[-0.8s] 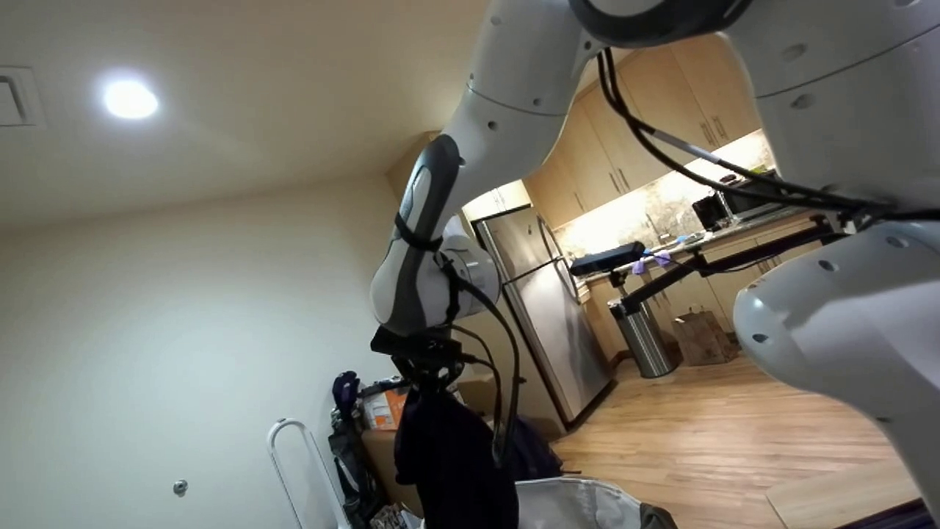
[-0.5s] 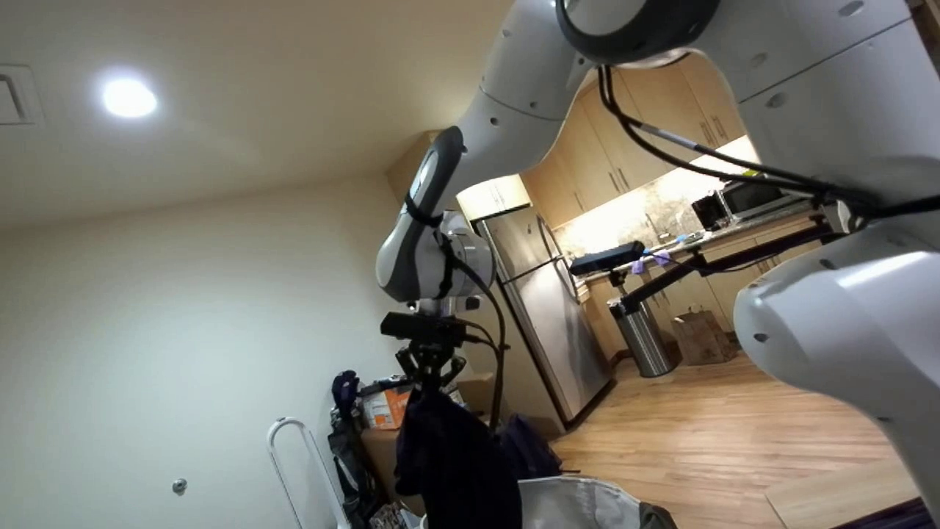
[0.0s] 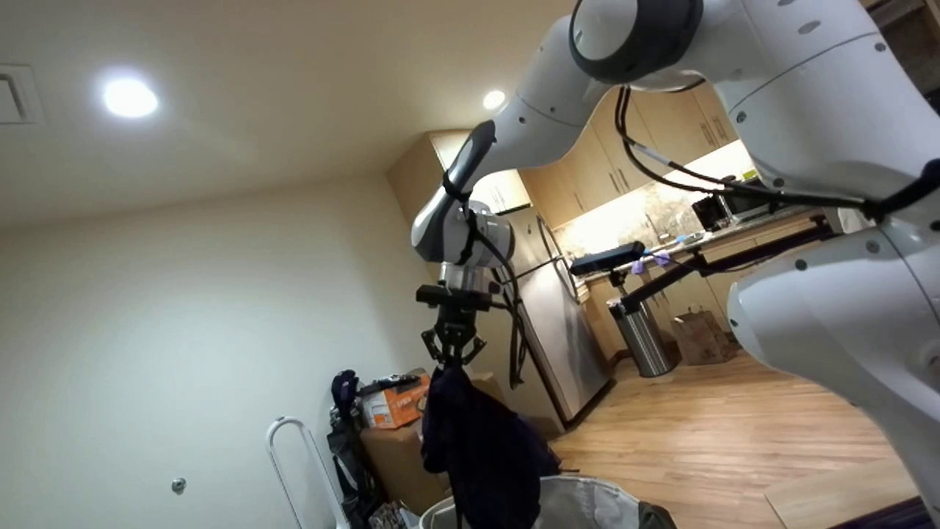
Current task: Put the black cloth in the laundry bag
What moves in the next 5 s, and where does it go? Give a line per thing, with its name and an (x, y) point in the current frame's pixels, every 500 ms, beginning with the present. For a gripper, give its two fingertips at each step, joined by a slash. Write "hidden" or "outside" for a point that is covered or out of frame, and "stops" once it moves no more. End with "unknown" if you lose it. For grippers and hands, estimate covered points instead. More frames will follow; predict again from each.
black cloth: (489, 457) (526, 470) (552, 479) (560, 477) (576, 484) (583, 505) (588, 515) (589, 522) (592, 526) hidden hidden
gripper: (452, 385)/(447, 384) (476, 404)/(471, 405) (536, 410)/(531, 412) (543, 404)/(539, 407) (561, 417)/(558, 421) (574, 468)/(571, 471) (574, 472)/(572, 475) (581, 506)/(581, 511) outside outside (572, 494)/(561, 517)

